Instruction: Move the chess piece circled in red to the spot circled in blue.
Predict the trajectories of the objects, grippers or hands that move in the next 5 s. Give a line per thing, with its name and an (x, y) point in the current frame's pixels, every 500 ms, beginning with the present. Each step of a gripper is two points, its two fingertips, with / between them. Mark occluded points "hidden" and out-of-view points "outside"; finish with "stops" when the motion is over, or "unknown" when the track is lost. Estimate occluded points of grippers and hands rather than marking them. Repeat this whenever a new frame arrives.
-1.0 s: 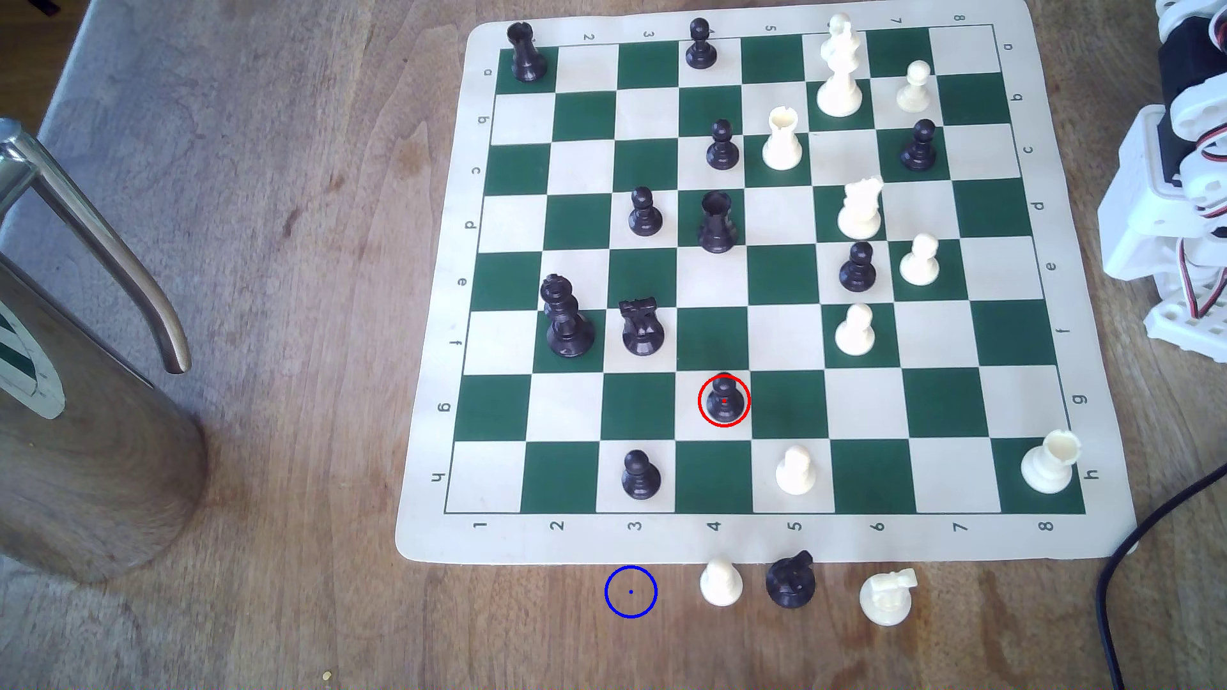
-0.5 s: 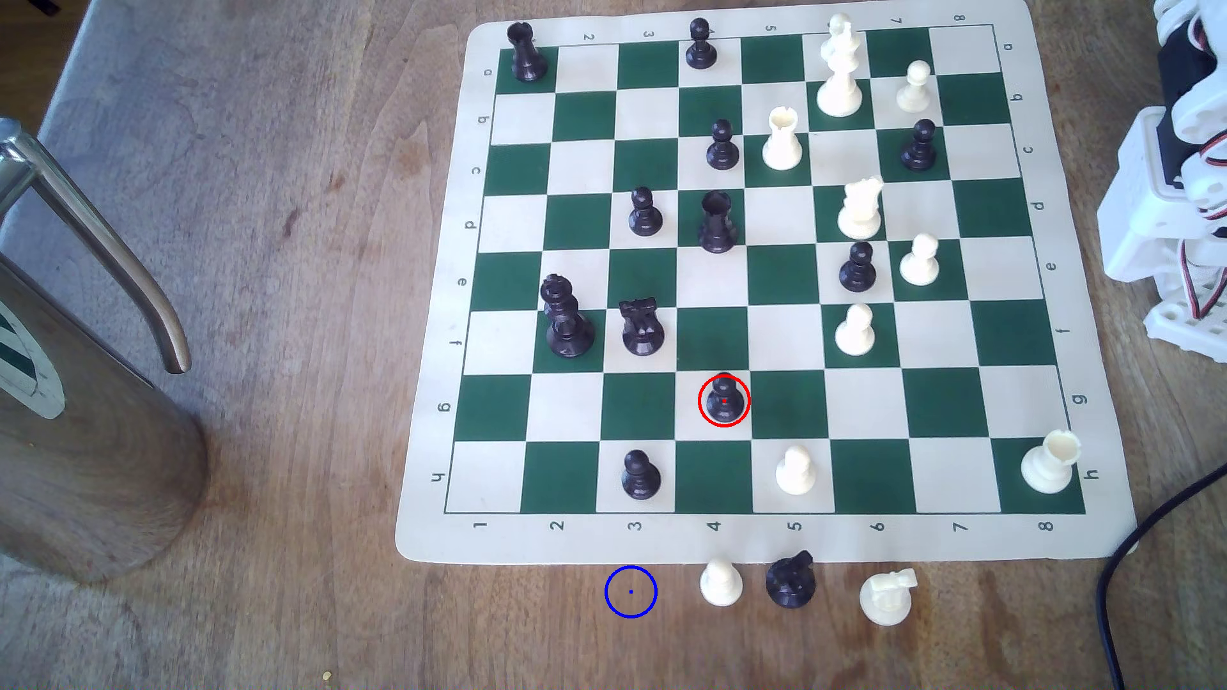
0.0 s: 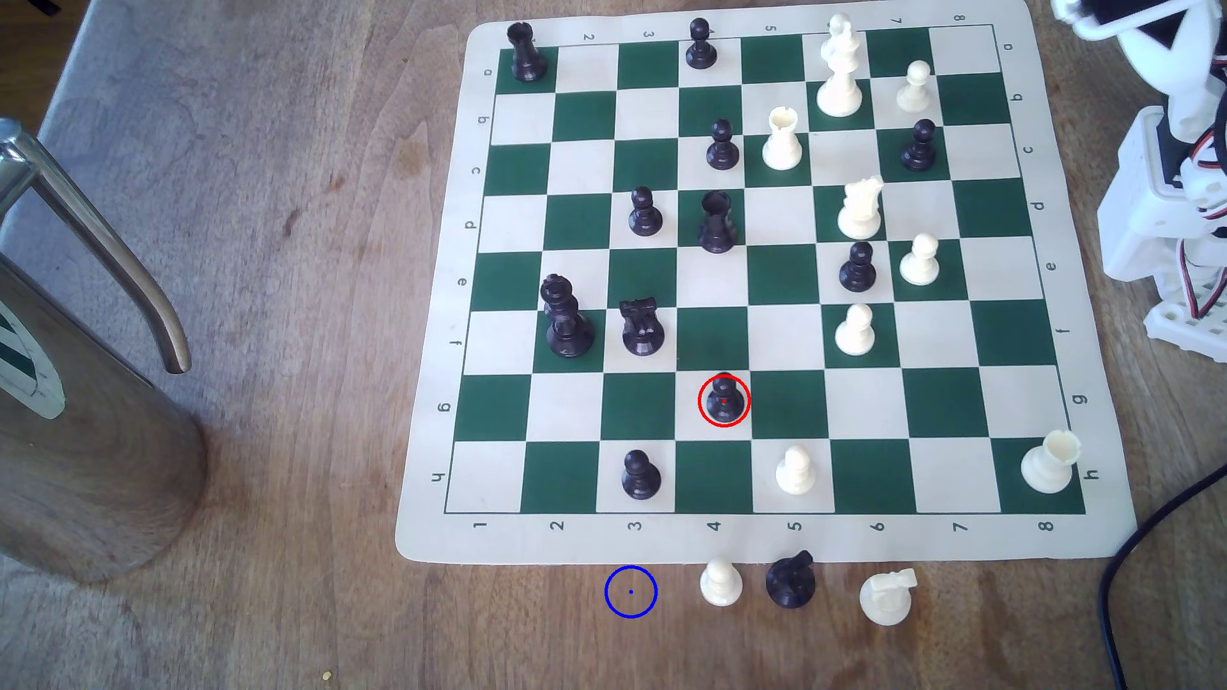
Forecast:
gripper: outside (804, 5)/(804, 6) (762, 134)/(760, 143) (750, 272)/(744, 295) (743, 368)/(739, 396) (720, 360)/(713, 396) (727, 381)/(721, 417) (721, 389)/(715, 422) (721, 391)/(719, 403) (697, 364)/(695, 376) (631, 495)/(633, 509)

